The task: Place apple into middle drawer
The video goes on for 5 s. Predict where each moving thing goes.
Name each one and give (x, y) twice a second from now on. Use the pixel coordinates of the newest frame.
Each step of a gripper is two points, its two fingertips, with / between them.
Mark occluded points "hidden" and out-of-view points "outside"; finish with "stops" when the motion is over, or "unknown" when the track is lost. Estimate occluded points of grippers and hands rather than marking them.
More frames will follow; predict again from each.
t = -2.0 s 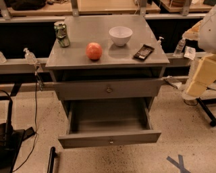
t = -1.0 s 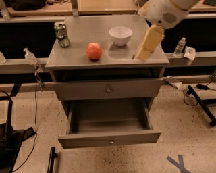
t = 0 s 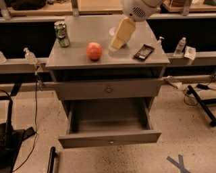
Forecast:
red apple: (94, 51) (94, 51) (94, 51) (94, 51) (94, 51) (94, 51) (93, 51) (92, 48) (87, 40) (84, 40) (87, 54)
robot gripper with yellow fingers: (112, 49)/(122, 9) (104, 54)/(115, 18) (96, 59)/(109, 27) (90, 62)/(104, 34) (89, 62)/(103, 34) (87, 60)/(100, 37) (88, 56)/(95, 42) (86, 54)/(93, 39) (83, 47)/(88, 29) (81, 48)/(85, 28) (83, 62)/(88, 43)

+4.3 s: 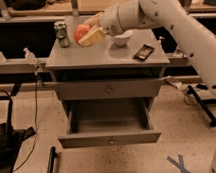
red apple: (84, 35) (86, 49) (88, 63) (91, 77) (96, 90) (101, 103) (105, 115) (109, 118) (110, 119) (110, 116) (110, 113)
robot gripper with yellow fingers: (80, 43)/(84, 23) (82, 57)/(87, 38) (84, 71)/(90, 53) (87, 85)/(94, 67) (92, 97)/(99, 81) (98, 109)/(103, 94) (101, 121)/(106, 107) (104, 124)/(112, 111) (105, 124)/(113, 111) (105, 121)/(112, 109) (106, 117)/(113, 106)

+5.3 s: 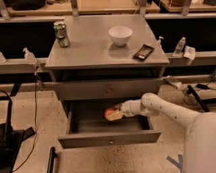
red apple: (111, 114) (111, 116) (111, 118) (110, 120) (110, 122) (109, 121) (109, 120) (109, 123) stops
robot gripper with yellow fingers: (107, 118)/(113, 107) (108, 120)/(112, 108) (109, 123)/(111, 110) (108, 125)/(110, 112) (107, 127)/(110, 114) (107, 127)/(109, 114) (106, 125)/(109, 113) (106, 130)/(111, 110) (105, 130)/(110, 111) (105, 129)/(108, 113) (104, 129)/(108, 113)

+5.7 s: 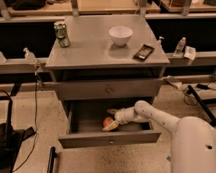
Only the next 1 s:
robot gripper with yellow fingers: (103, 130)/(107, 110) (105, 128)/(109, 108) (109, 126)/(114, 107)

